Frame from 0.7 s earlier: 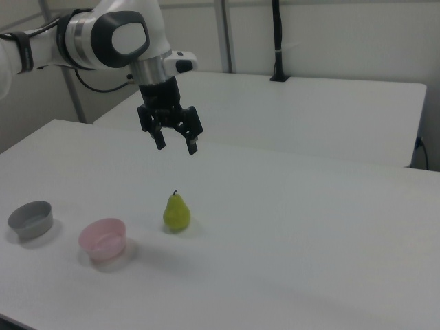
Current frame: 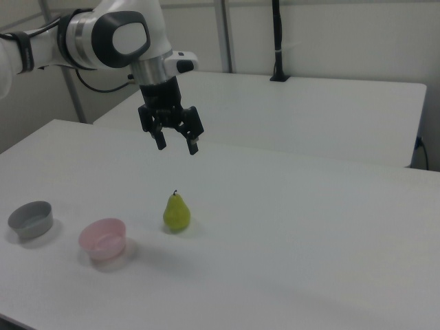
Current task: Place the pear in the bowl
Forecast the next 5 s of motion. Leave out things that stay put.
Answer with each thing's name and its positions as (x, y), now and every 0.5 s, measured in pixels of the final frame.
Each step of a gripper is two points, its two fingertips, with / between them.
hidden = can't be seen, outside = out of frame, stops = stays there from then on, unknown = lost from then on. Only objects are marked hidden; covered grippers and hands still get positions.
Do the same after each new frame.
green pear: (177, 212) (177, 212) (177, 212) (177, 212) (177, 212) (177, 209) (175, 192) (174, 176) (167, 163) (134, 172) (101, 181)
gripper: (194, 153)/(165, 149) (194, 153)/(164, 149) (195, 171)/(166, 167) (185, 191)/(156, 190) (190, 204)/(161, 203) (189, 216)/(161, 216) (186, 217)/(165, 217) (188, 194)/(167, 194) (177, 170)/(154, 170) (124, 168)/(100, 170) (105, 183)/(80, 186)

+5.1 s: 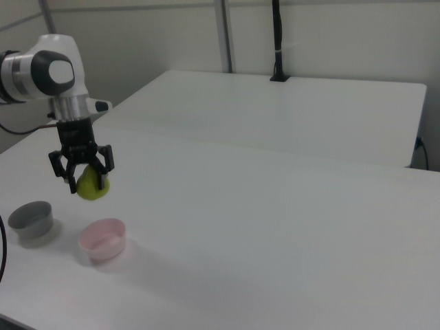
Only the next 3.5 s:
green pear: (92, 183) (95, 210) (102, 218) (109, 226) (112, 230) stops
gripper: (102, 190)/(77, 193) (103, 216)/(79, 219) (106, 227)/(82, 230) (110, 226)/(80, 230) (112, 224)/(78, 228) (113, 195)/(80, 198) (156, 156)/(124, 156) (188, 159)/(156, 156)

